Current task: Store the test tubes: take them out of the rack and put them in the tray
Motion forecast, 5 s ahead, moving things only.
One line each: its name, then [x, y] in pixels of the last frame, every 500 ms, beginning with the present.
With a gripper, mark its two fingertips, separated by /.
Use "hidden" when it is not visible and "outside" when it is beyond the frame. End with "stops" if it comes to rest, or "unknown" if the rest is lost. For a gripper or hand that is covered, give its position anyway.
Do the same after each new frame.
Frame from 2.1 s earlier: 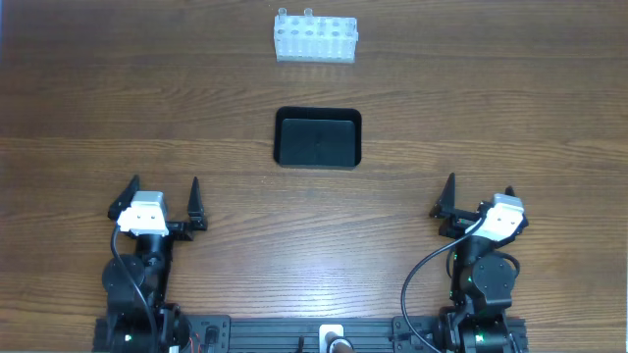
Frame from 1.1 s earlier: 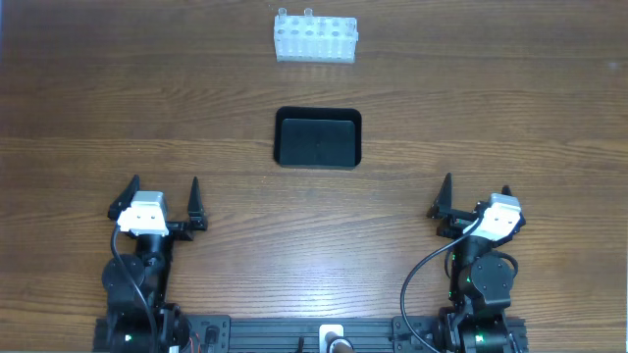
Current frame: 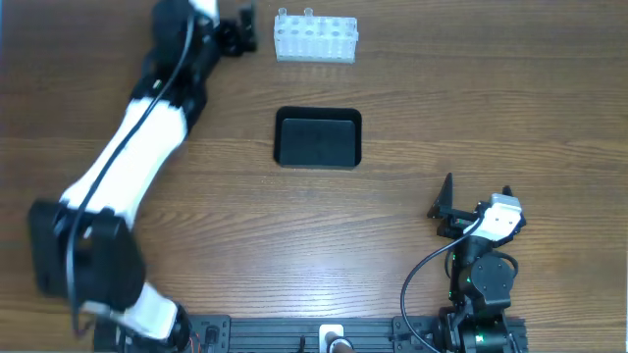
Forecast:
clear test tube: [283, 28] [283, 28] [283, 28] hidden hidden hidden hidden hidden hidden hidden [290, 109]
robot's left gripper: [202, 1]/[254, 3] outside [254, 1]/[298, 1] [257, 6]/[294, 6] [265, 3]/[293, 4] [275, 5]/[292, 5] [279, 5]/[287, 5] [281, 5]/[286, 5] outside [269, 15]/[275, 15] [290, 82]/[295, 82]

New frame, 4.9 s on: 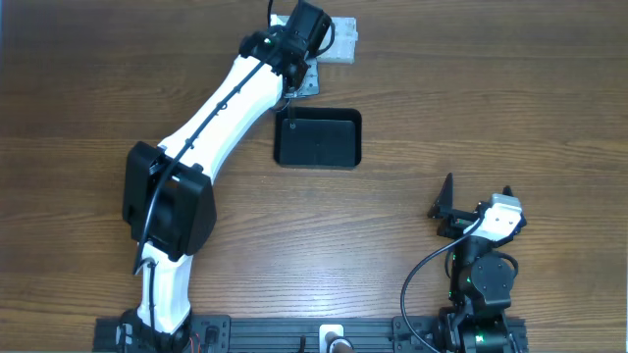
clear test tube: [290, 106] [290, 120] [289, 128] [290, 135] [292, 141] stops
robot's left gripper: [290, 81]/[295, 81] [288, 97]/[293, 96] [287, 105]/[291, 105] [283, 111]/[295, 110] [269, 36]/[315, 29] outside outside outside [276, 4]/[315, 10] [288, 5]/[313, 10] [296, 7]/[316, 11]

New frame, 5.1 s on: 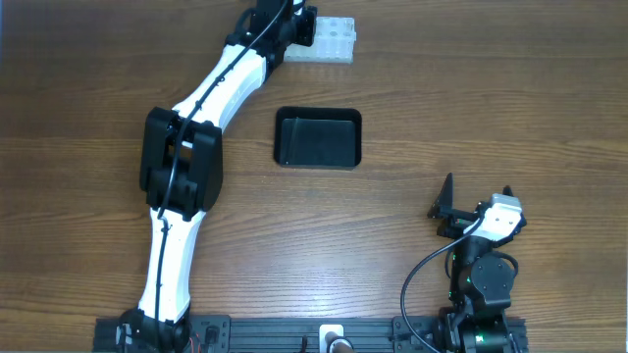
clear test tube: hidden hidden hidden hidden [299, 87] [302, 105] [305, 117] [305, 128] [305, 135] [306, 140] [302, 141]
robot's left gripper: [298, 7]/[315, 11] [305, 9]/[314, 11] [311, 8]/[316, 9] outside [298, 44]/[304, 44] [302, 87]/[307, 87] [305, 95]/[310, 95] [306, 104]/[311, 104] [306, 109]/[311, 109] [305, 116]/[314, 116] [295, 88]/[319, 87]

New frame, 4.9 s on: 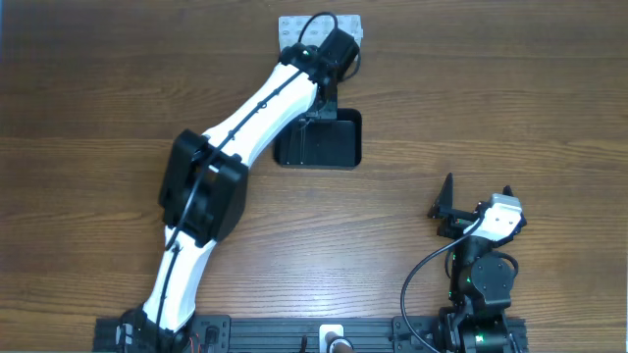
robot's left gripper: [299, 107]/[317, 108] outside [95, 19]/[166, 11] [115, 154]/[172, 149] [121, 165]/[177, 162] stops
robot's right gripper: [452, 175]/[505, 187] [452, 175]/[505, 187] [452, 175]/[505, 187] [452, 175]/[505, 187] [452, 175]/[505, 187] [452, 175]/[505, 187] [450, 159]/[504, 170] [373, 59]/[424, 53] [296, 37]/[343, 33] [295, 22]/[341, 22] [298, 15]/[342, 16]

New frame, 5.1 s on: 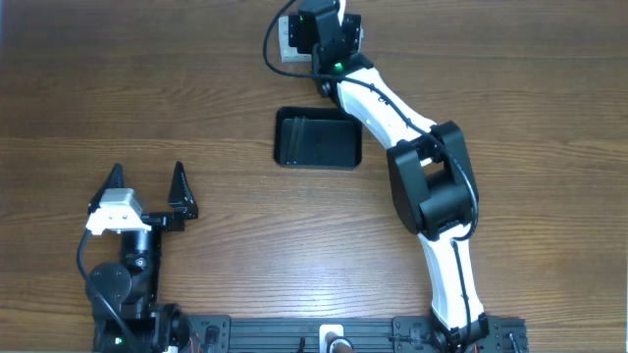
clear test tube: hidden hidden hidden hidden hidden hidden hidden hidden [331, 96] [326, 115] [321, 134]
robot's right gripper: [301, 14]/[343, 16] [309, 15]/[336, 16] [314, 17]/[331, 17] [318, 17]/[331, 17] [321, 17]/[329, 17] [324, 16]/[329, 16] outside outside [324, 83]/[326, 83] [321, 99]/[323, 100] [320, 108]/[323, 108]

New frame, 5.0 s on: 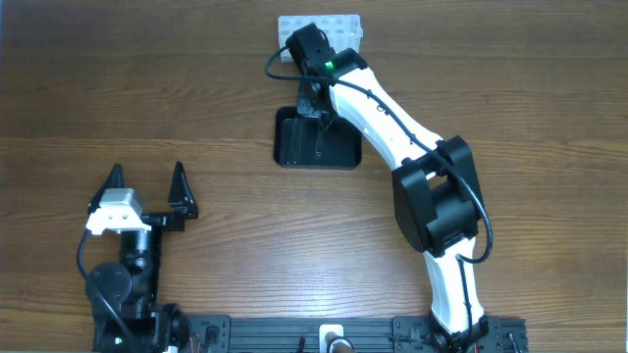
clear test tube: [321, 134] [319, 143] [316, 143] [313, 143] stops
robot's right gripper: [320, 108]/[323, 108] [317, 119]/[323, 120] [303, 111]/[322, 111] outside [328, 14]/[372, 13] [341, 18]/[371, 17] [347, 15]/[362, 15] [351, 15]/[357, 15] [352, 12]/[355, 12] outside [350, 76]/[354, 76]

